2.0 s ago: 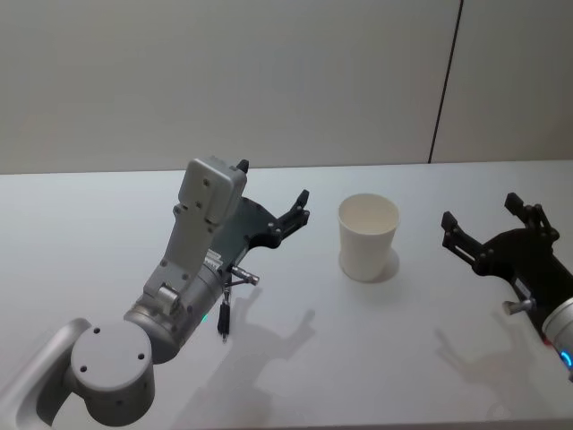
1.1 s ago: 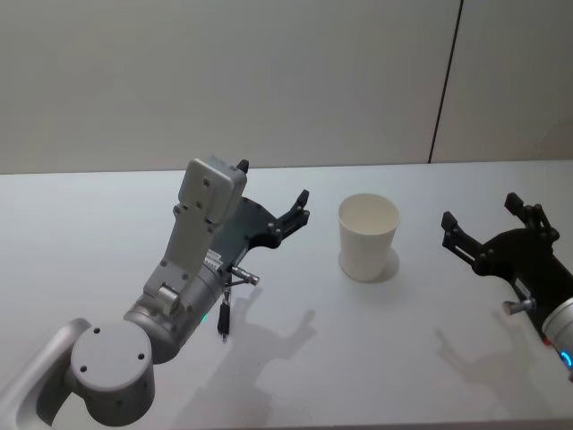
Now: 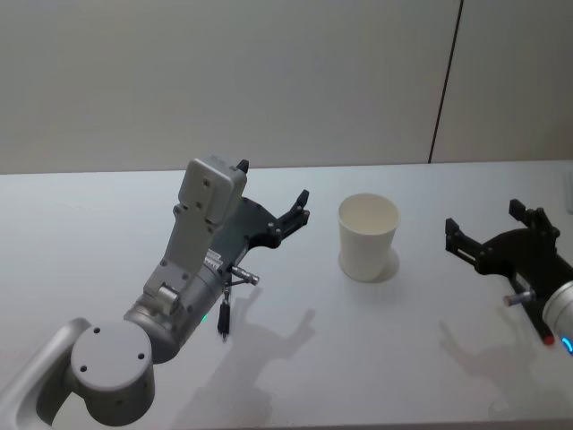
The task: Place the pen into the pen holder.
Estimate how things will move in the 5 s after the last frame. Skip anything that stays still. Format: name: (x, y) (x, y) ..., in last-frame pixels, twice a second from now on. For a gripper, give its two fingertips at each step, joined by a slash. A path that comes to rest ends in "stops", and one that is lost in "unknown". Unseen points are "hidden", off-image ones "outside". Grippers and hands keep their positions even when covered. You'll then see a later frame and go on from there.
robot's right gripper: (449, 225)/(510, 206) (464, 227)/(525, 208) (476, 236)/(534, 215) (479, 249)/(534, 229) (478, 254)/(531, 238) (476, 251)/(528, 238) (476, 250)/(526, 240) (475, 254)/(525, 246) (475, 260)/(524, 252) (481, 261)/(519, 255) (496, 263)/(511, 261)

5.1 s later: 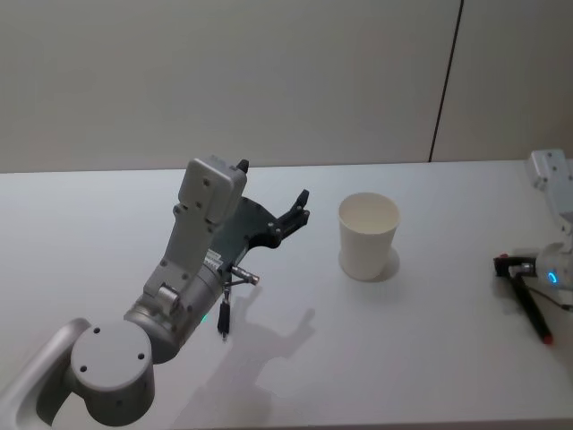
black marker with red ends: (526, 299) (527, 287) (526, 269) (521, 236) (500, 205) (465, 182) (431, 170) (409, 163) (388, 157) (380, 163) (371, 169)
robot's right gripper: (500, 264)/(511, 262) (505, 260)/(513, 258) (503, 229)/(512, 227) (499, 192)/(508, 191) (482, 156)/(492, 154) (447, 129)/(457, 126) (410, 121)/(420, 118) (389, 117)/(398, 114) (374, 109)/(384, 106) (363, 112)/(372, 110) (358, 123)/(367, 121)

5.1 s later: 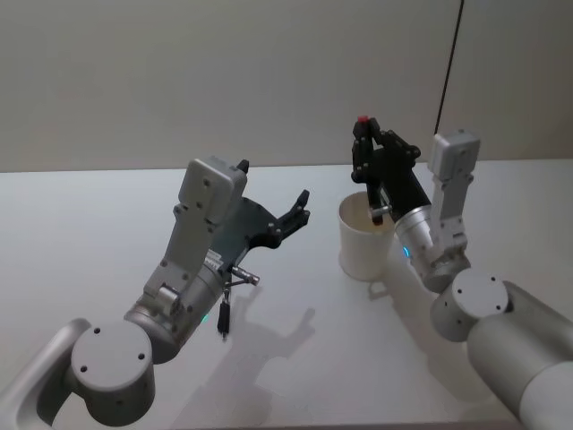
black marker with red ends: (370, 170) (363, 192) (357, 214) (355, 227) stops
robot's left gripper: (243, 166)/(300, 195) (243, 166)/(300, 195) (243, 166)/(300, 195) (243, 166)/(300, 195) (243, 166)/(300, 195) (243, 166)/(300, 195) (243, 166)/(300, 195) (243, 166)/(300, 195) (243, 166)/(300, 195) (244, 171)/(300, 200) (233, 193)/(289, 220)
robot's right gripper: (358, 125)/(367, 123) (358, 136)/(367, 134) (346, 145)/(374, 137) (345, 149)/(394, 135) (379, 145)/(430, 132) (431, 162)/(484, 147) (472, 178)/(529, 162) (494, 196)/(552, 178) (505, 205)/(564, 186) (509, 209)/(568, 189) (510, 209)/(569, 189)

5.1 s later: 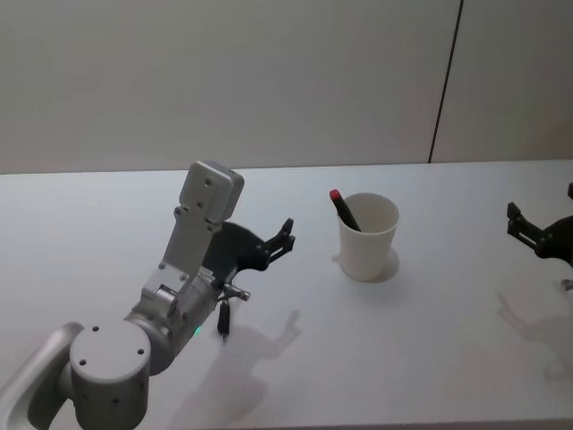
robot's left gripper: (229, 200)/(285, 225) (218, 229)/(273, 248) (207, 250)/(262, 265) (193, 273)/(247, 285) (192, 288)/(244, 300) (194, 298)/(245, 311) (192, 297)/(241, 312) (186, 288)/(235, 303) (189, 283)/(238, 298) (196, 283)/(242, 296) (208, 287)/(233, 294)

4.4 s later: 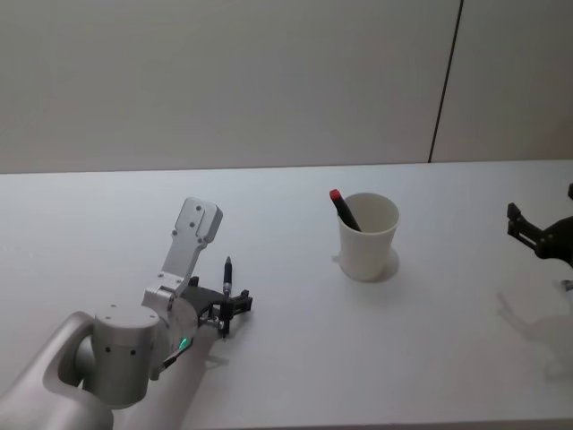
black and silver pen: (226, 298) (224, 298) (222, 298) (216, 297) (209, 271) (221, 247) (252, 228) (298, 217) (350, 225) (387, 242) (421, 261)
robot's left gripper: (194, 283)/(242, 297) (205, 286)/(235, 295) (213, 294)/(222, 296) (210, 294)/(217, 295) (203, 269)/(211, 271) (212, 244)/(220, 246) (245, 223)/(253, 228) (294, 212)/(301, 218) (345, 219)/(352, 226) (393, 239)/(399, 247) (418, 253)/(423, 262)

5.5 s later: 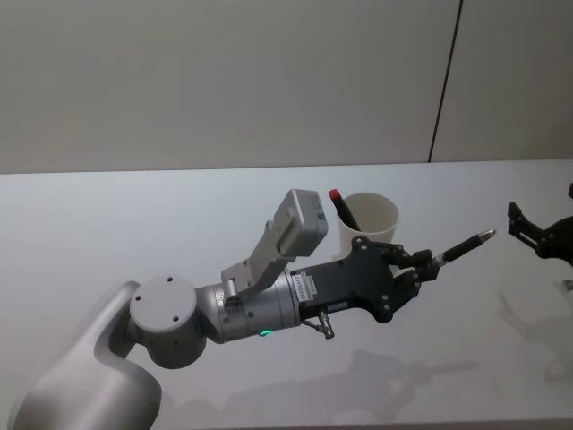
robot's right gripper: (511, 209)/(570, 189) (513, 208)/(571, 188) (512, 222)/(564, 202) (508, 251)/(549, 226) (512, 271)/(542, 242) (517, 279)/(537, 248) (512, 278)/(526, 249) (494, 274)/(505, 248) (477, 267)/(488, 243) (468, 265)/(476, 241) (467, 260)/(472, 237)

